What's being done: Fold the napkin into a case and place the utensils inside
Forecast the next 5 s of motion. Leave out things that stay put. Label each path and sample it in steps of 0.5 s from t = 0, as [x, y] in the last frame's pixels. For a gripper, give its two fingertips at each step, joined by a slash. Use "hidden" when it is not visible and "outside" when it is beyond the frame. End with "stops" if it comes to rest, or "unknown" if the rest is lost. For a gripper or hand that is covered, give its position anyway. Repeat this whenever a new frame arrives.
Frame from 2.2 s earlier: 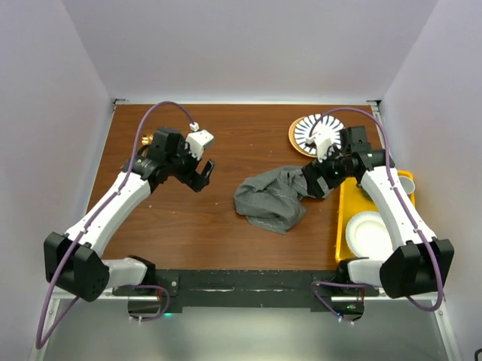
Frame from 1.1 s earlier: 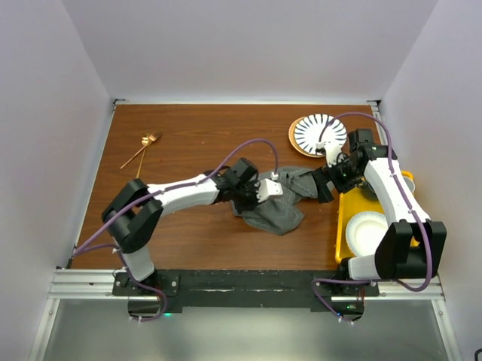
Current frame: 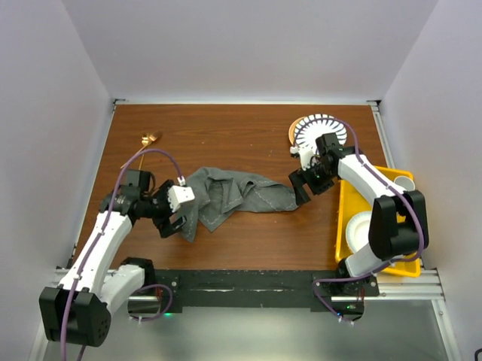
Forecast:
gray cloth napkin: [227, 197] [229, 193] [230, 190] [227, 184] [222, 176] [219, 172] [224, 179] [231, 193] [236, 203] stops
robot's left gripper: [174, 205]/[182, 229] [191, 201]/[200, 224] [183, 185]/[183, 185] [160, 125]/[160, 125] [179, 153]/[179, 153] [166, 138]/[166, 138] [166, 139]/[166, 139] [172, 152]/[172, 152] [174, 158]/[174, 158] [173, 155]/[173, 155] [173, 154]/[173, 154]
robot's right gripper: [297, 203]/[313, 194] [292, 202]/[304, 195] [301, 185]/[301, 185] [313, 152]/[313, 152] [286, 164]/[303, 152] [260, 188]/[272, 172] [273, 193]/[273, 193] [271, 220]/[271, 200] [202, 224]/[202, 216] [197, 220]/[198, 211] [198, 212]/[200, 204]

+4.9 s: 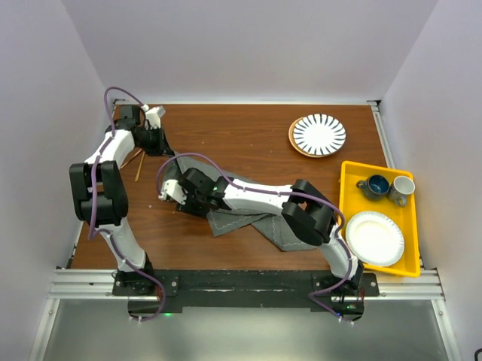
gray cloth napkin: [236, 203] [236, 203] [235, 200] [236, 193] [237, 187] [237, 187] [237, 186] [237, 186] [241, 141] [234, 115] [232, 146]
robot's left gripper: [173, 154]/[173, 154] [173, 154]/[173, 154] [175, 155]/[176, 155] [160, 159]/[171, 162] [183, 164]/[192, 171] [181, 167]/[187, 171] [181, 161]/[182, 162] [177, 155]/[177, 155] [161, 93]/[161, 93] [145, 40]/[145, 40] [164, 197]/[167, 204]
robot's right gripper: [195, 212]/[197, 203] [201, 205]/[201, 205] [216, 161]/[216, 161] [250, 134]/[250, 134] [259, 122]/[259, 122] [258, 124]/[258, 124] [261, 122]/[261, 122] [262, 122]/[262, 122] [289, 75]/[289, 75] [295, 29]/[295, 29] [284, 193]/[293, 166]

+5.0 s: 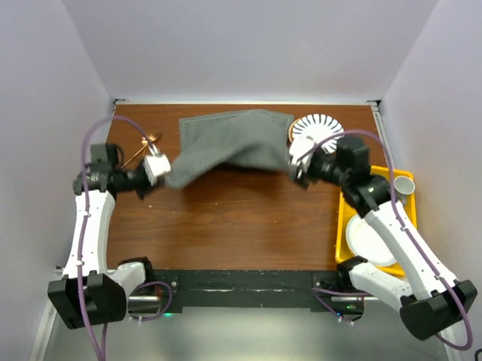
gray cloth napkin: [232, 143] [236, 166] [236, 167] [236, 169] [235, 180] [235, 180] [234, 182] [232, 185] [230, 187] [229, 188] [221, 193]
robot's left gripper: [164, 180]/[166, 183] [160, 182]/[168, 200] [178, 165]/[184, 170] [168, 173]/[171, 175] [159, 180]/[165, 185] [175, 195]/[178, 200] [168, 224]/[170, 228] [164, 229]/[165, 230] [156, 230]/[157, 232] [165, 206]/[167, 209] [154, 218]/[155, 220]
robot's right gripper: [285, 175]/[294, 152] [279, 181]/[289, 160] [271, 179]/[276, 172] [272, 204]/[275, 197] [264, 231]/[266, 219] [278, 211]/[282, 202] [297, 225]/[298, 222] [299, 226]/[300, 223] [291, 236]/[292, 229] [280, 219]/[283, 209] [273, 204]/[279, 192]

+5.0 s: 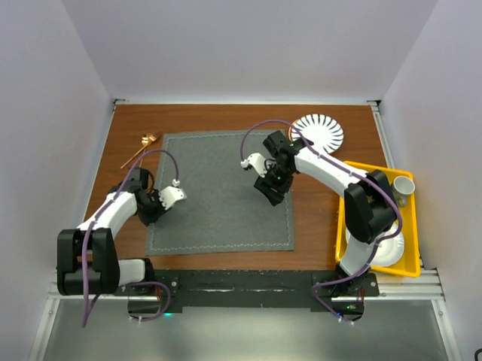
gray cloth napkin: [221, 193] [218, 193] [218, 193] [218, 193] [218, 193] [218, 193] [218, 193] [218, 193] [219, 191] [219, 187] [219, 183]
robot's left gripper: [154, 218]/[155, 220] [145, 150]/[161, 167] [132, 99]/[157, 109] [134, 108]/[158, 117] [133, 108]/[158, 117] [147, 119]/[159, 122] [159, 133]/[167, 135] [160, 137]/[167, 139] [161, 137]/[168, 138] [166, 134]/[166, 134] [158, 124]/[158, 124]
robot's right gripper: [273, 204]/[279, 192] [272, 130]/[286, 122] [273, 132]/[280, 129] [275, 131]/[282, 128] [276, 133]/[281, 131] [276, 130]/[276, 130] [275, 132]/[275, 132] [276, 132]/[276, 132] [276, 132]/[276, 132] [275, 122]/[275, 122] [276, 122]/[276, 122]

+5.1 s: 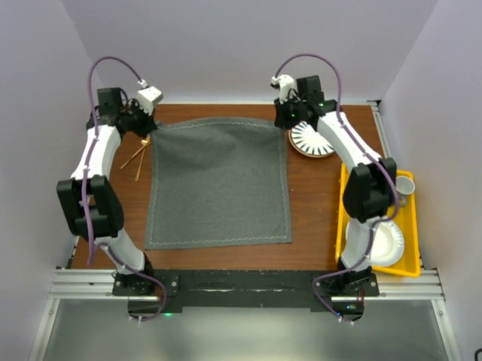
gray cloth napkin: [219, 183] [219, 208] [219, 201] [220, 204] [220, 206] stops
robot's left gripper: [156, 127]/[156, 127] [161, 200]/[161, 200] [157, 181]/[157, 181] [157, 213]/[157, 213] [156, 222]/[159, 226] [156, 210]/[161, 222] [161, 216]/[163, 220] [158, 233]/[158, 235] [154, 221]/[157, 233] [159, 206]/[165, 212] [158, 187]/[165, 193]
robot's right gripper: [277, 124]/[277, 124] [276, 187]/[276, 187] [275, 164]/[275, 164] [280, 191]/[280, 191] [279, 202]/[281, 200] [273, 193]/[279, 185] [274, 202]/[277, 199] [279, 209]/[280, 206] [278, 209]/[280, 204] [278, 209]/[281, 205] [271, 212]/[274, 205]

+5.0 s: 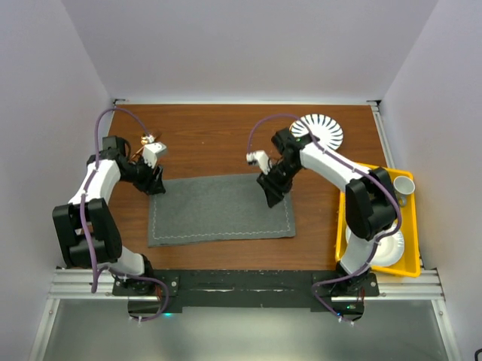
robot's left gripper: [158, 185]/[165, 191] [163, 181]/[169, 188] [166, 187]/[171, 195] [167, 191]/[171, 198] [174, 192]/[177, 199] [170, 191]/[175, 199] [153, 135]/[173, 149] [207, 175]/[218, 174] [219, 186]/[228, 178] [184, 175]/[192, 164] [170, 181]/[176, 169]
robot's right gripper: [270, 206]/[274, 200] [278, 179]/[283, 167] [279, 178]/[279, 175] [282, 190]/[282, 190] [281, 190]/[281, 190] [283, 186]/[284, 184] [269, 133]/[284, 119] [226, 166]/[238, 166] [222, 175]/[234, 182] [238, 175]/[248, 180] [238, 177]/[247, 180]

